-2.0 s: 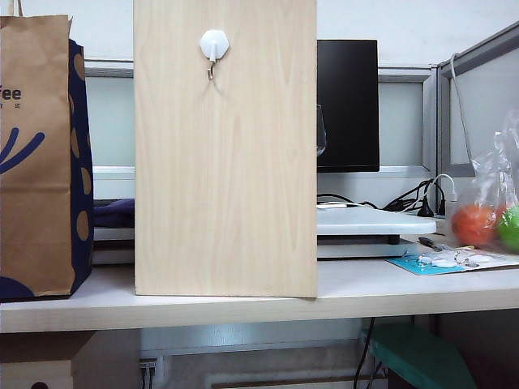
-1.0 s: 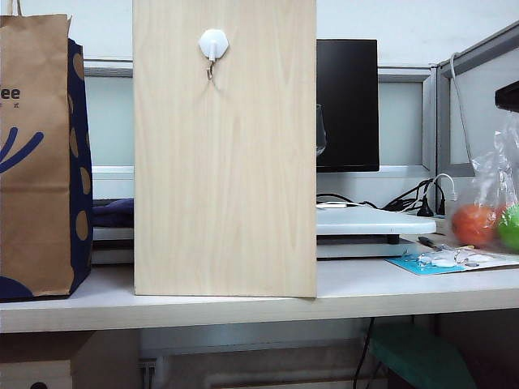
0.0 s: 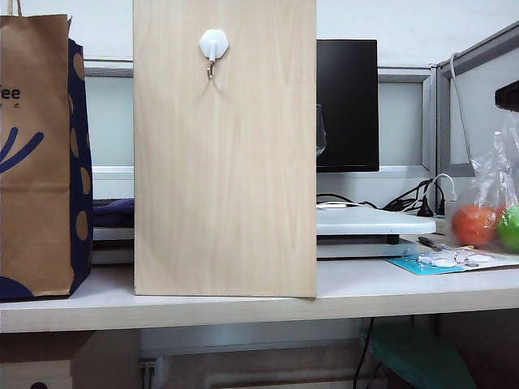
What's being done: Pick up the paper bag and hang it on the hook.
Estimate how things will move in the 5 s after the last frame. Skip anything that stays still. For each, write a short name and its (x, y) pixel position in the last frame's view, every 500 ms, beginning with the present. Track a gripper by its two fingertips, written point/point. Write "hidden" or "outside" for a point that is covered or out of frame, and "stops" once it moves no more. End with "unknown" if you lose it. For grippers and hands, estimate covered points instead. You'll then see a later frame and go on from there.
brown paper bag: (39, 159) (39, 159) (28, 151) (42, 157) (74, 195) (77, 207) (166, 232) (137, 280) (148, 284) (159, 268) (188, 277)
robot's left gripper: outside outside outside outside outside outside (171, 32)/(172, 31) (177, 119)/(179, 118) (194, 126)/(196, 125) (199, 106)/(201, 105) (205, 124)/(206, 123)

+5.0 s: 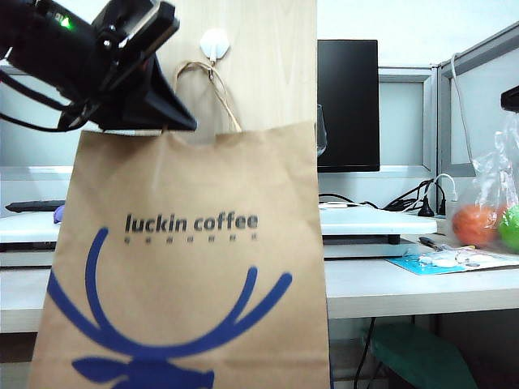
brown paper bag: (188, 277) (174, 286) (172, 274) (180, 289) (195, 288) (183, 287) stops
robot's left gripper: (204, 125)/(206, 123) (199, 132)/(201, 130) (190, 124)/(192, 123) (187, 156)/(198, 151) (169, 150)/(210, 129) (162, 63)/(164, 61) outside outside outside outside outside

